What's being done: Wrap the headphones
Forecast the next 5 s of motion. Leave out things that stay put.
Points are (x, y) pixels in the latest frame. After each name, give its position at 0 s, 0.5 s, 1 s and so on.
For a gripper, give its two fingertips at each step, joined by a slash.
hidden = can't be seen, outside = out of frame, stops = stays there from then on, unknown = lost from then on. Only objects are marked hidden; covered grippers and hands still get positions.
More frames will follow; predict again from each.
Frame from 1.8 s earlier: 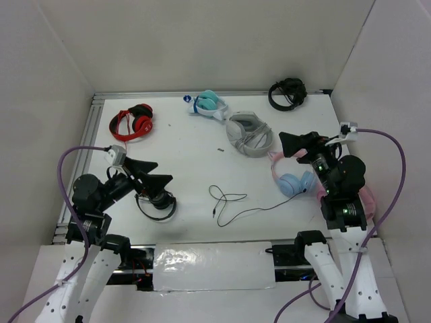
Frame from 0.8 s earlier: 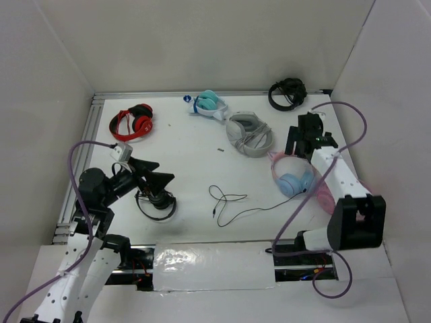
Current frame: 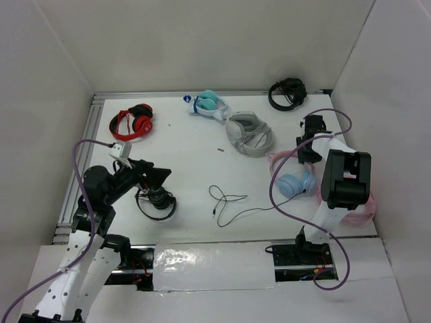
pink and blue cat-ear headphones: (292, 175) (289, 157) (279, 141) (242, 168) (224, 184) (219, 185) (217, 175) (217, 159) (221, 152) stops
robot's left gripper: (154, 163)/(170, 169) (157, 166)/(173, 173) (171, 167)/(181, 181) (189, 144)/(190, 163) (207, 158)/(210, 172) (209, 163)/(211, 168) (202, 162)/(205, 166) (194, 145)/(198, 144) (200, 142)/(203, 141) (198, 144)/(201, 143) (199, 145)/(202, 145)
robot's right gripper: (303, 163)/(312, 163) (309, 155)/(311, 155) (303, 126)/(305, 126) (240, 150)/(241, 148) (224, 158)/(225, 156) (223, 159)/(224, 156) (216, 151)/(238, 137) (230, 173)/(247, 173) (223, 168)/(236, 176) (233, 161)/(242, 168) (232, 161)/(241, 165)

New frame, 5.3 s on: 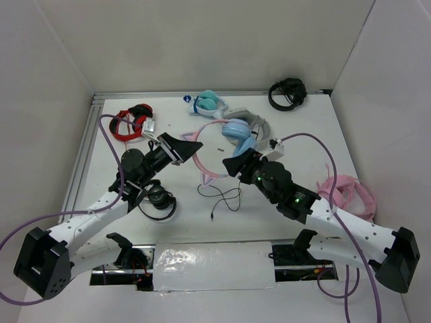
pink and blue cat-ear headphones: (221, 149) (227, 145) (236, 147) (235, 159) (222, 168) (219, 167) (218, 164) (218, 158) (220, 155) (231, 150) (241, 135)
robot's left gripper: (199, 143)/(202, 143) (203, 145)/(205, 145) (206, 163)/(214, 172) (197, 164)/(208, 175) (209, 164)/(214, 170) (208, 162)/(209, 164) (205, 159)/(206, 160) (202, 153)/(205, 154) (200, 152)/(203, 153) (199, 148)/(217, 156) (179, 159)/(194, 172)
robot's right gripper: (224, 160)/(236, 164) (233, 160)/(239, 162) (250, 152)/(257, 155) (246, 159)/(253, 158) (236, 165)/(242, 162) (229, 165)/(241, 161) (226, 167)/(238, 162) (222, 168)/(240, 162) (229, 161)/(235, 160) (239, 162)/(245, 160) (256, 147)/(262, 147)

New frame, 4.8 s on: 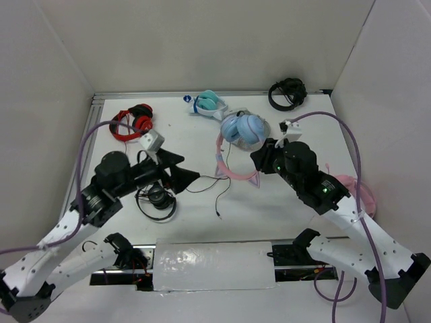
pink and blue cat-ear headphones: (241, 145) (241, 120) (229, 101) (222, 99) (244, 78) (255, 91) (233, 130) (220, 144) (218, 150) (214, 155) (211, 162)
robot's left gripper: (186, 158)/(200, 172) (190, 162)/(206, 173) (208, 155)/(219, 172) (216, 158)/(223, 174) (217, 175)/(217, 175) (202, 171)/(202, 171) (191, 137)/(191, 137) (186, 114)/(186, 114) (182, 111)/(182, 111) (189, 113)/(189, 113) (193, 114)/(194, 116)
robot's right gripper: (252, 154)/(258, 153) (256, 131)/(261, 131) (248, 111)/(252, 109) (241, 110)/(244, 108) (257, 90)/(262, 91) (271, 97)/(278, 99) (246, 132)/(252, 128) (231, 143)/(235, 140) (230, 152)/(232, 149) (225, 156)/(227, 153) (224, 157)/(225, 155)

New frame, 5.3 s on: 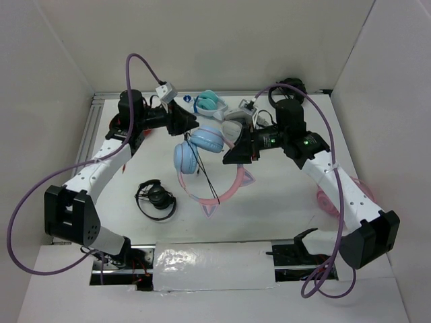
pink and blue cat-ear headphones: (210, 165) (206, 141) (209, 118) (218, 101) (233, 92) (247, 96) (234, 115) (225, 135) (221, 139) (218, 137) (217, 145)
robot's left gripper: (196, 118)/(199, 124) (205, 144)/(205, 161) (212, 164)/(209, 180) (216, 172)/(213, 182) (215, 177)/(215, 177) (204, 169)/(204, 169) (208, 151)/(208, 151) (206, 147)/(206, 147) (203, 148)/(203, 148) (198, 138)/(198, 139) (195, 132)/(195, 132)
robot's right gripper: (222, 161)/(223, 158) (220, 141)/(221, 139) (224, 118)/(227, 116) (227, 113)/(230, 111) (256, 95)/(261, 97) (266, 101)/(271, 103) (251, 115)/(255, 115) (233, 131)/(235, 130) (232, 135)/(234, 133) (231, 134)/(235, 132) (228, 138)/(231, 136)

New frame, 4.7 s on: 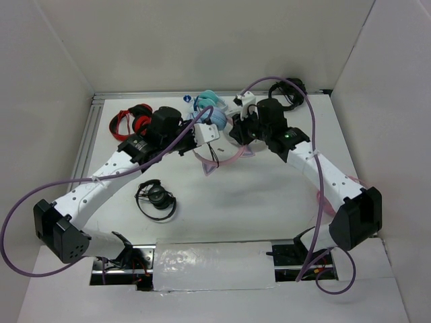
pink and blue cat-ear headphones: (217, 136) (217, 152) (215, 163) (221, 165) (226, 167) (227, 170) (229, 172) (228, 170) (228, 160) (233, 145) (247, 127)
robot's left gripper: (197, 135)/(197, 137) (194, 129)/(195, 131) (189, 123)/(189, 123) (192, 137)/(192, 137) (198, 147)/(199, 148) (199, 149)/(202, 155) (193, 152)/(204, 173) (189, 144)/(202, 163) (184, 129)/(198, 145) (177, 149)/(192, 159) (166, 161)/(183, 165)
robot's right gripper: (230, 135)/(233, 133) (229, 141)/(233, 139) (228, 155)/(230, 153) (234, 154)/(237, 152) (238, 153)/(240, 152) (236, 151)/(238, 150) (237, 151)/(239, 149) (236, 153)/(238, 151) (238, 147)/(240, 145) (246, 132)/(248, 131) (268, 125)/(270, 126)

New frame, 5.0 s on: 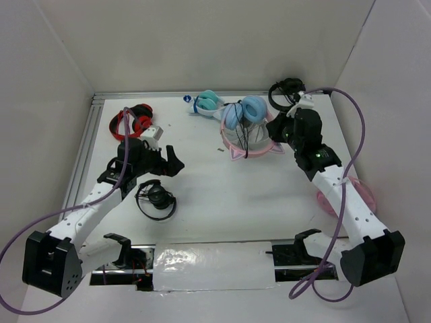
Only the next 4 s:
pink and blue cat-ear headphones: (248, 127) (230, 134) (201, 128) (177, 123) (176, 122) (178, 129) (180, 136) stops
robot's left gripper: (166, 160)/(184, 164) (160, 167)/(178, 167) (150, 175)/(169, 169) (148, 174)/(167, 168) (148, 174)/(166, 168) (148, 174)/(166, 168) (148, 174)/(166, 169) (150, 175)/(168, 170) (148, 173)/(166, 166)
robot's right gripper: (268, 125)/(270, 125) (248, 129)/(250, 130) (209, 122)/(211, 122) (195, 124)/(197, 124) (193, 124)/(195, 124) (195, 130)/(198, 131) (191, 128)/(201, 131) (199, 116)/(220, 122) (263, 141)/(284, 151)

